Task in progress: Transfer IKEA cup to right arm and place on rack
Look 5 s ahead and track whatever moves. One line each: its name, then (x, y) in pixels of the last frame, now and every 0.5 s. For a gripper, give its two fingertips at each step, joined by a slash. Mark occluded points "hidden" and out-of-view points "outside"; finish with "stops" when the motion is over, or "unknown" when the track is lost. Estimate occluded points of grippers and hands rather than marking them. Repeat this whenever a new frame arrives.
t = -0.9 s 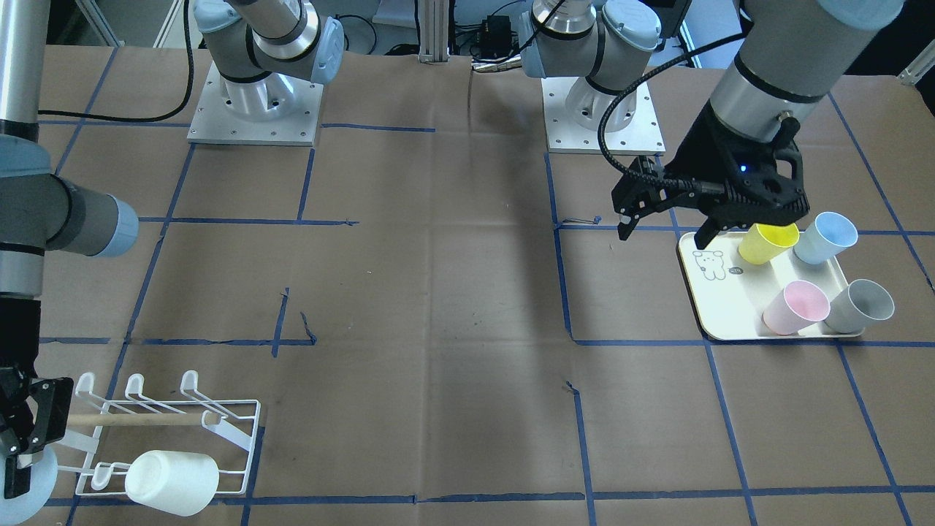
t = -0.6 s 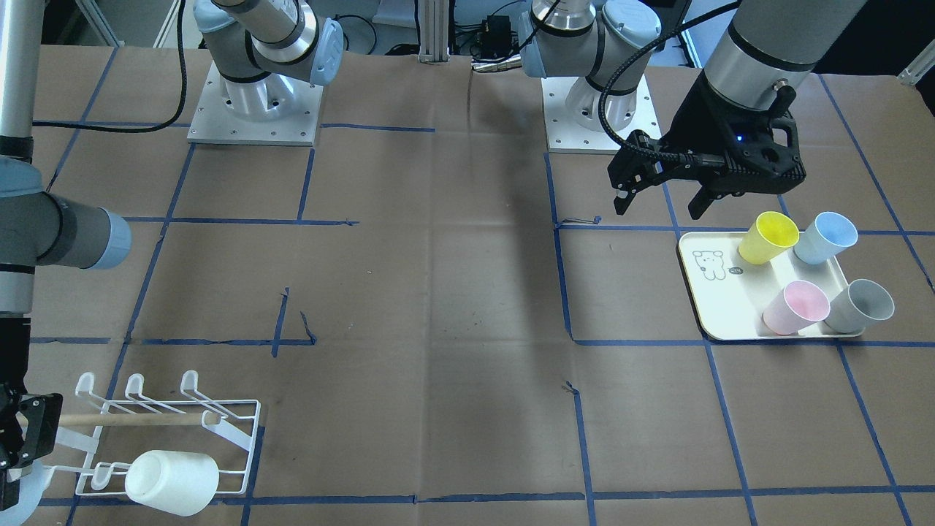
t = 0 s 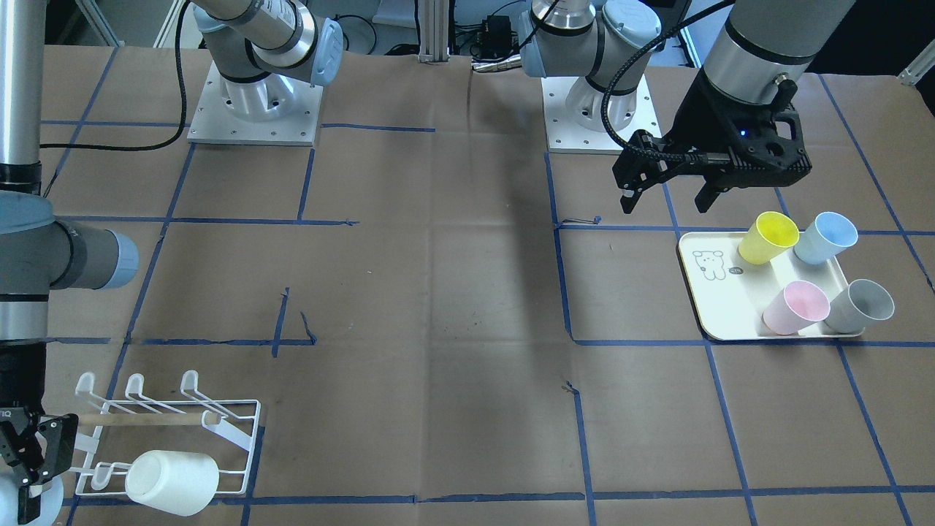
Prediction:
light blue cup: (20, 503) (30, 493) (39, 484) (50, 483) (62, 482) stops
robot's left gripper: (695, 209)/(627, 209) (689, 211)/(621, 213) (684, 213)/(616, 216) (684, 214)/(616, 216) (684, 214)/(616, 216) (684, 213)/(616, 216) (684, 214)/(615, 216) (684, 215)/(615, 217) (682, 220)/(613, 221) stops
robot's right gripper: (23, 523)/outside (50, 506)/outside (58, 497)/outside (67, 490)/outside (35, 483)/outside (57, 429)/outside (192, 354)/(104, 371) (247, 274)/(173, 290) (270, 220)/(198, 225) (278, 196)/(206, 195) (276, 173)/(203, 172)

